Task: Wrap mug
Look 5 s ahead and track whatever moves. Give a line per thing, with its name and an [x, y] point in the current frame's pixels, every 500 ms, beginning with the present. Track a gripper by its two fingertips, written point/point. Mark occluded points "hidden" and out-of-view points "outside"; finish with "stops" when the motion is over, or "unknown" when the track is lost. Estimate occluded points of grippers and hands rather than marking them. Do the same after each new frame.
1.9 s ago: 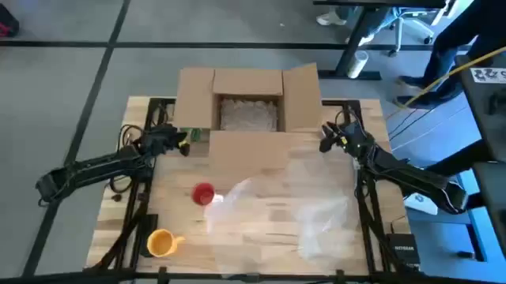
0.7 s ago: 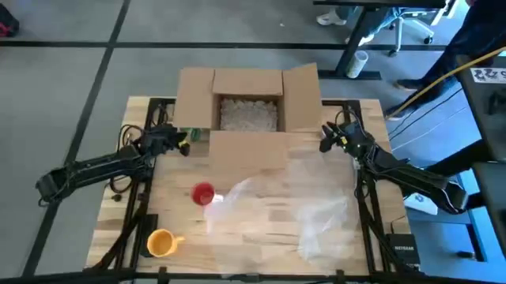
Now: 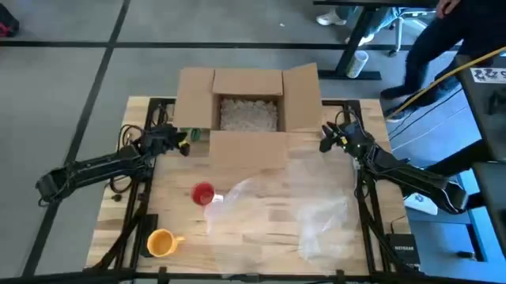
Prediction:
left gripper: [187, 134]/[186, 137] [187, 134]/[186, 137] [187, 134]/[186, 137] [187, 134]/[186, 137] [187, 134]/[186, 137] [188, 135]/[187, 138] [194, 141]/[193, 143] [199, 146]/[198, 148] stops

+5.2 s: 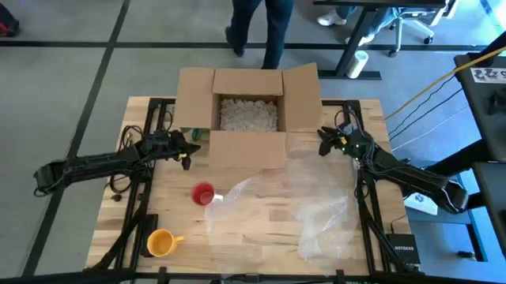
left gripper: [201, 146]/[200, 148] [201, 146]/[200, 148] [200, 144]/[199, 146] [201, 145]/[200, 147] [203, 153]/[201, 156] [205, 163]/[202, 167] [207, 174]/[202, 177] [205, 176]/[199, 181] [203, 178]/[196, 184] [202, 180]/[195, 186] [202, 183]/[195, 188]
right gripper: [318, 131]/[322, 127] [318, 130]/[322, 127] [319, 130]/[321, 128] [321, 131]/[322, 129] [316, 142]/[318, 139] [310, 155]/[312, 152] [304, 167]/[306, 164] stops

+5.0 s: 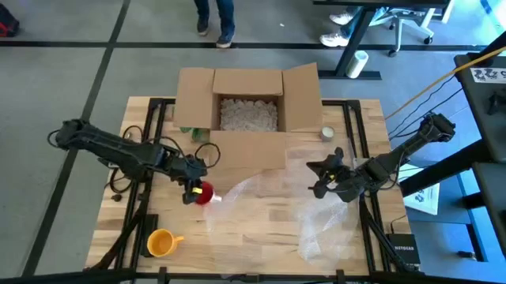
red and white mug: [204, 193] [203, 192] [202, 192] [201, 191] [198, 189] [200, 187] [213, 189] [237, 199] [261, 208] [264, 212] [258, 211]
left gripper: [202, 183]/[195, 188] [201, 183]/[194, 186] [200, 183]/[194, 185] [199, 183]/[194, 183] [197, 181]/[192, 181] [198, 179]/[193, 178] [211, 181]/[206, 179] [235, 191]/[230, 189] [259, 201]/[254, 199] [262, 205]/[257, 203] [257, 205]/[251, 202]
right gripper: [306, 165]/[308, 163] [306, 165]/[308, 163] [306, 165]/[308, 163] [306, 165]/[308, 163] [306, 165]/[308, 163] [308, 166]/[310, 163] [312, 168]/[313, 166] [313, 172]/[314, 169] [314, 175]/[315, 172] stops

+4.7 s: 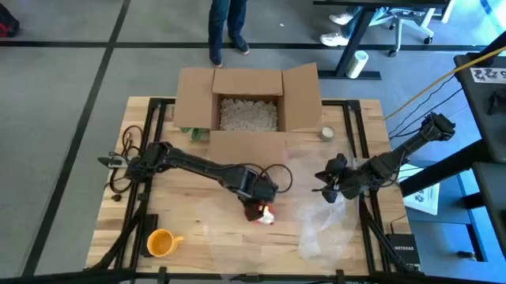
left gripper: [258, 205]/[252, 203] [256, 204]/[251, 202] [255, 203]/[249, 200] [256, 203]/[250, 200] [260, 204]/[254, 200] [260, 201]/[252, 198] [257, 200]/[250, 200] [253, 198]/[250, 206] [245, 202]/[242, 209] [236, 207]/[233, 213] [231, 210]/[229, 214]
right gripper: [315, 176]/[315, 174] [314, 176]/[315, 174] [314, 176]/[315, 174] [314, 176]/[315, 174] [314, 176]/[315, 174] [314, 178]/[315, 175] [316, 185]/[317, 177] [319, 195]/[320, 180] [327, 200]/[327, 188] [335, 204]/[336, 198] [341, 208]/[342, 205]

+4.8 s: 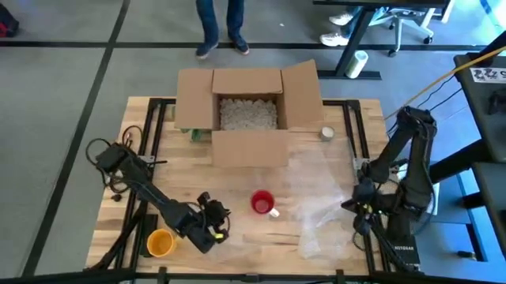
clear bubble wrap sheet: [281, 211] [281, 211] [281, 211] [281, 211] [281, 211] [281, 211] [280, 211] [278, 211] [276, 211] [272, 211] [269, 211]
left gripper: [230, 211]/[228, 215] [232, 208]/[231, 212] [235, 206]/[233, 210] [236, 204]/[236, 207] [236, 204]/[236, 207] [236, 204]/[236, 207] [236, 205]/[236, 208] [235, 207]/[234, 210] [235, 207]/[234, 211] [233, 212]/[233, 215] [232, 215]/[231, 218]
right gripper: [341, 207]/[342, 204] [342, 209]/[342, 206] [342, 212]/[343, 209] [343, 214]/[344, 211] [342, 214]/[343, 209] [342, 214]/[342, 207] [332, 208]/[334, 201] [323, 207]/[328, 198] [314, 199]/[319, 189] [289, 206]/[293, 198] [268, 209]/[271, 203]

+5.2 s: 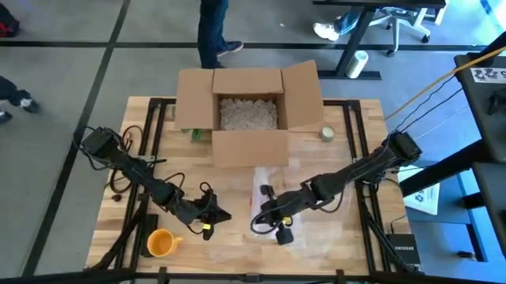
left gripper: [232, 215]/[231, 219] [231, 214]/[230, 217] [230, 212]/[229, 215] [231, 207]/[230, 211] [236, 200]/[235, 203] [241, 192]/[240, 196] [243, 196]/[241, 200] [247, 201]/[245, 205] [254, 203]/[252, 207] [252, 199]/[250, 203] [244, 208]/[243, 212]
right gripper: [260, 208]/[263, 204] [256, 206]/[258, 200] [252, 204]/[254, 197] [248, 203]/[249, 195] [244, 203]/[245, 195] [240, 203]/[240, 196] [239, 204]/[239, 196] [241, 205]/[241, 196] [253, 203]/[254, 195] [246, 205]/[246, 197] [243, 205]/[243, 197]

